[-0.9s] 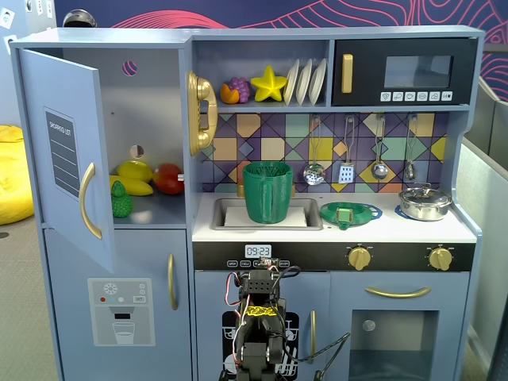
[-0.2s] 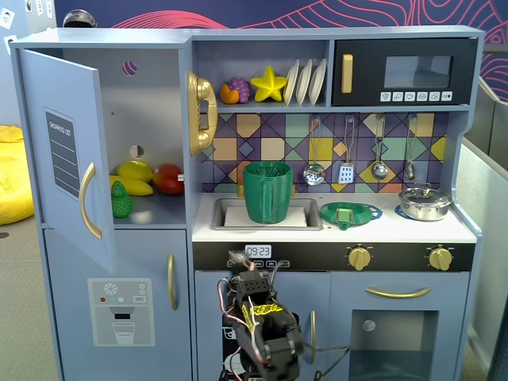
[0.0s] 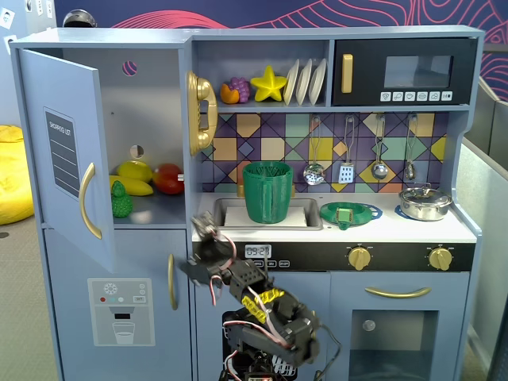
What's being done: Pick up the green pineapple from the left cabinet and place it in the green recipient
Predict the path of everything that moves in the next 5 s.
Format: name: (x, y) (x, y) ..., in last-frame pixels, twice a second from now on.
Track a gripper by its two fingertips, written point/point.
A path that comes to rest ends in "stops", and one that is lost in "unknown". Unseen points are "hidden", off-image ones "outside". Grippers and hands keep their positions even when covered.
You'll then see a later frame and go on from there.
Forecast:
green toy pineapple: (120, 200) (120, 200) (120, 200) (120, 200) (120, 200) (120, 200) (120, 200) (125, 198) (145, 190) (165, 183) (179, 177)
gripper: (190, 252)/(190, 253) (151, 206)/(150, 206) (147, 192)/(127, 198) (140, 186)/(119, 191) (135, 188)/(114, 196) (142, 184)/(121, 191) (134, 185)/(113, 192) (129, 182)/(110, 188) (125, 181)/(118, 183) (126, 163)/(120, 167) (203, 150)/(196, 154)

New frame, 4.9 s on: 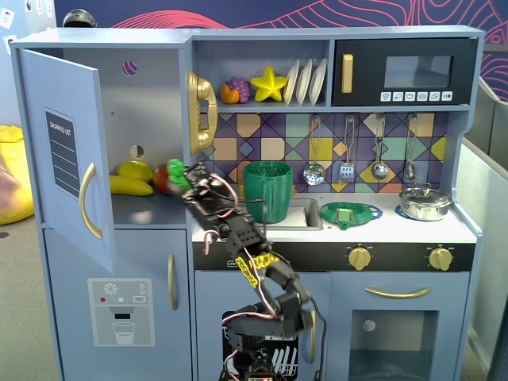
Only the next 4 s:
gripper: (183, 153)/(177, 157) (247, 131)/(239, 133) (270, 123)/(263, 123) (274, 126)/(263, 127) (272, 127)/(257, 129) (273, 209)/(259, 209) (273, 316)/(264, 314) (268, 334)/(259, 332) (268, 334)/(259, 332)

